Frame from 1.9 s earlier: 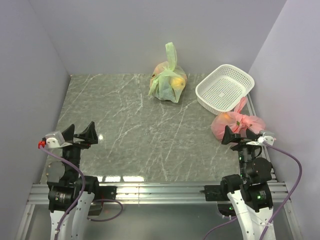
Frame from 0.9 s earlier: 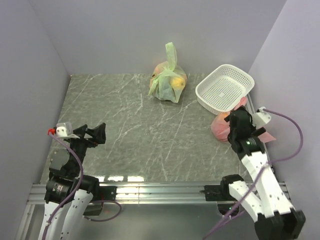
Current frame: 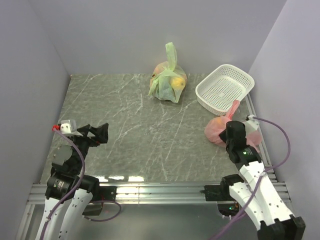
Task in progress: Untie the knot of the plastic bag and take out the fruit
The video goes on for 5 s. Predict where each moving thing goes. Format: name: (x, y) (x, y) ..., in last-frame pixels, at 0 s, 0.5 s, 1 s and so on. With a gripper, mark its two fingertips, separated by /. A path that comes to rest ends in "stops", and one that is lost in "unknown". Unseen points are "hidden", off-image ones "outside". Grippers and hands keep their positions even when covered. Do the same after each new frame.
pink plastic bag: (232, 131) (181, 137) (162, 139) (157, 142) (157, 143) (157, 145) (158, 145) stops
yellow-orange fruit: (218, 122) (169, 128) (149, 128) (144, 129) (144, 130) (143, 131) hidden hidden hidden hidden hidden
robot's left gripper: (90, 125)/(107, 123) (98, 125)/(115, 124) (108, 128)/(123, 127) (124, 128)/(136, 128) (140, 133)/(151, 136) (147, 141)/(158, 145) (152, 143)/(152, 143) (145, 137)/(145, 137) (123, 132)/(123, 132) (126, 127)/(126, 127) (125, 128)/(125, 128)
robot's right gripper: (225, 131)/(225, 131) (180, 125)/(180, 125) (139, 139)/(154, 134) (160, 124)/(173, 116) (166, 155)/(176, 149) (164, 151)/(174, 143) (159, 148)/(168, 141) (168, 140)/(168, 140) (186, 135)/(188, 134) (169, 133)/(177, 123) (161, 139)/(167, 129)

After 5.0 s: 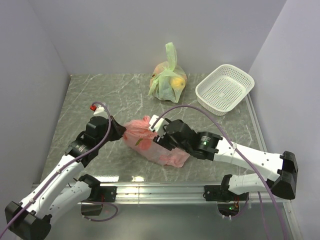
pink plastic bag: (157, 143) (157, 143) (159, 142) (160, 142) (160, 140) (159, 140) (155, 124) (151, 112) (151, 120) stops
robot's left gripper: (125, 128)/(125, 128) (122, 128)/(122, 128) (124, 127)/(125, 126) (118, 121)/(130, 119) (137, 128)/(153, 129) (131, 126)/(146, 125) (125, 106)/(125, 106) (123, 112)/(123, 112) (126, 125)/(126, 125) stops
robot's right gripper: (162, 139)/(167, 129) (166, 131)/(166, 131) (183, 128)/(183, 128) (174, 127)/(174, 127) (174, 124)/(174, 124) (174, 122)/(174, 122) (176, 106)/(176, 106) (176, 99)/(176, 99) (172, 118)/(181, 114) (155, 126)/(168, 125) (158, 119)/(165, 122)

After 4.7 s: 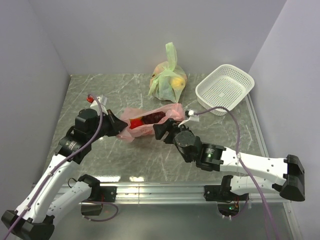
pink plastic bag: (151, 121) (153, 121) (153, 125) (150, 125) (150, 125) (149, 124) (145, 124) (142, 125) (144, 125) (143, 127) (150, 123)
robot's left gripper: (127, 124)/(127, 124) (126, 124)/(126, 124) (121, 127)/(121, 127) (121, 126)/(121, 126) (123, 123)/(123, 123) (122, 126)/(122, 126) (101, 117)/(117, 110) (112, 128)/(123, 121) (123, 136)/(138, 127) (125, 132)/(139, 123) (129, 133)/(129, 133)
robot's right gripper: (154, 124)/(167, 126) (166, 124)/(166, 124) (177, 142)/(177, 142) (169, 143)/(180, 143) (170, 133)/(184, 123) (170, 123)/(174, 118) (163, 111)/(163, 111) (158, 114)/(158, 114) (155, 117)/(155, 117) (156, 122)/(156, 122) (173, 112)/(173, 112)

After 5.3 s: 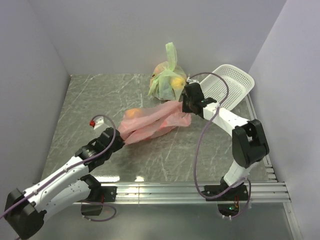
pink plastic bag: (154, 121) (152, 120) (148, 116) (147, 119) (150, 126) (153, 127) (154, 131) (155, 134) (155, 133) (155, 131) (151, 130)
red apple: hidden hidden (136, 125) (136, 125) (137, 131) stops
robot's left gripper: (121, 139)/(121, 139) (126, 138)/(126, 138) (127, 133)/(127, 133) (126, 137)/(126, 137) (124, 138)/(124, 138) (125, 137)/(125, 137) (127, 137)/(127, 137) (127, 139)/(127, 139) stops
robot's right gripper: (185, 108)/(185, 108) (171, 107)/(182, 105) (156, 113)/(168, 109) (146, 115)/(158, 113) (177, 132)/(184, 132) (166, 124)/(176, 119) (147, 129)/(153, 125) (158, 157)/(164, 153) (147, 137)/(156, 131) (136, 133)/(148, 128) (130, 123)/(142, 122)

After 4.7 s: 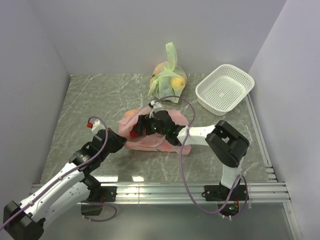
pink plastic bag: (154, 130) (150, 130) (150, 130) (151, 130) (152, 131) (154, 132) (153, 131) (154, 129) (155, 123) (157, 125) (158, 125)
red apple: (135, 131) (136, 132) (135, 138) (135, 139) (136, 140) (137, 141) (140, 134) (161, 118) (206, 94) hidden hidden
robot's left gripper: (125, 139)/(125, 139) (126, 141)/(126, 141) (125, 143)/(125, 143) (122, 144)/(122, 144) (124, 149)/(124, 149) (125, 149)/(125, 149) (124, 147)/(124, 147) (125, 142)/(125, 142) (131, 126)/(131, 126) (131, 132)/(131, 132) (133, 134)/(133, 134)
robot's right gripper: (133, 129)/(144, 126) (129, 125)/(141, 126) (128, 127)/(135, 128) (137, 132)/(147, 130) (134, 138)/(146, 133) (132, 143)/(143, 136) (138, 143)/(149, 134) (147, 120)/(160, 113) (208, 90)/(221, 95) (217, 83)/(229, 90) (215, 86)/(228, 93)

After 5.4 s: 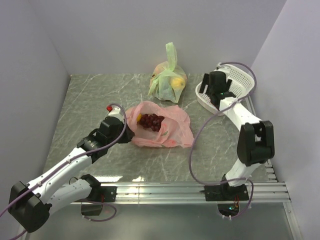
pink plastic bag: (159, 125) (159, 126) (158, 127) (158, 126) (159, 126) (159, 128) (160, 131) stops
red apple: hidden hidden (218, 97) (218, 97) (218, 97) (218, 97) (218, 97) (218, 97) (217, 94) (215, 92) (214, 90)
dark red grape bunch: (151, 122) (151, 122) (151, 122) (151, 122) hidden hidden (143, 123) (144, 120) hidden hidden (234, 86)
yellow-orange fruit: (138, 118) (138, 117) (138, 116) (138, 116) hidden hidden hidden hidden hidden (146, 116) (146, 116)
robot's left gripper: (134, 134)/(134, 134) (134, 133)/(134, 133) (130, 130)/(130, 130) (130, 130)/(131, 130) (131, 130)/(131, 130) (130, 129)/(130, 129) stops
robot's right gripper: (204, 88)/(219, 91) (154, 106)/(165, 95) (147, 126)/(151, 116) (147, 128)/(152, 117) (153, 122)/(154, 120) (154, 126)/(154, 126) (148, 124)/(148, 124) (156, 103)/(156, 102) (208, 72)/(209, 72) (230, 76)/(232, 77) (218, 70)/(232, 75)

